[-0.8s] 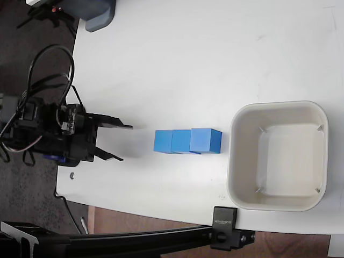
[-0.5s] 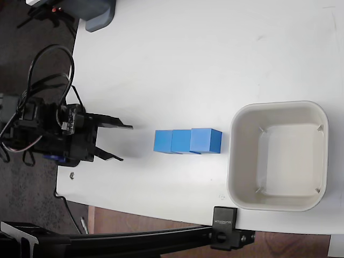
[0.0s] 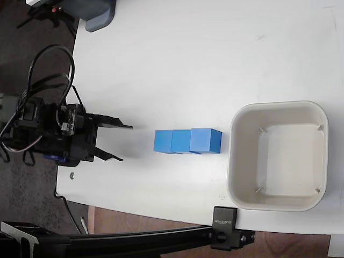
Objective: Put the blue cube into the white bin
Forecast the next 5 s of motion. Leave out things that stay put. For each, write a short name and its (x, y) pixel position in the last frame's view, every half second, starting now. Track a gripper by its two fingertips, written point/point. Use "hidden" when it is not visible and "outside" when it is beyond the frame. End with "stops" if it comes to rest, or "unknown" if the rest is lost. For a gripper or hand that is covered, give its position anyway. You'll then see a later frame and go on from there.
blue cube: (168, 142) (168, 142) (168, 142) (168, 142) (168, 142) (168, 142) (168, 142) (168, 142) (168, 144) (144, 137) (173, 132)
black robot gripper: (133, 127)/(123, 160) (123, 126)/(113, 161) (134, 124)/(125, 159) (144, 121)/(137, 158) (153, 121)/(147, 158) (165, 120)/(159, 156) (171, 122)/(166, 157) (174, 126)/(169, 159) (175, 131)/(172, 157) (151, 124)/(147, 151) (179, 116)/(177, 148)

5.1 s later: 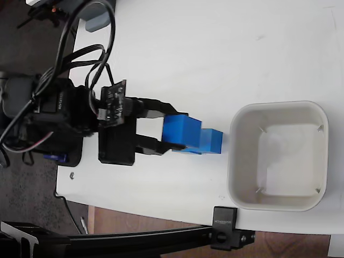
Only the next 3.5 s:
blue cube: (182, 131) (238, 136) (294, 142) (305, 144) stops
black robot gripper: (188, 114)/(185, 147) (213, 117)/(209, 156) (237, 119)/(233, 165) (192, 116)/(187, 158) (143, 112)/(136, 150) (128, 118)/(118, 152) (131, 127)/(120, 160) (131, 127)/(120, 160)

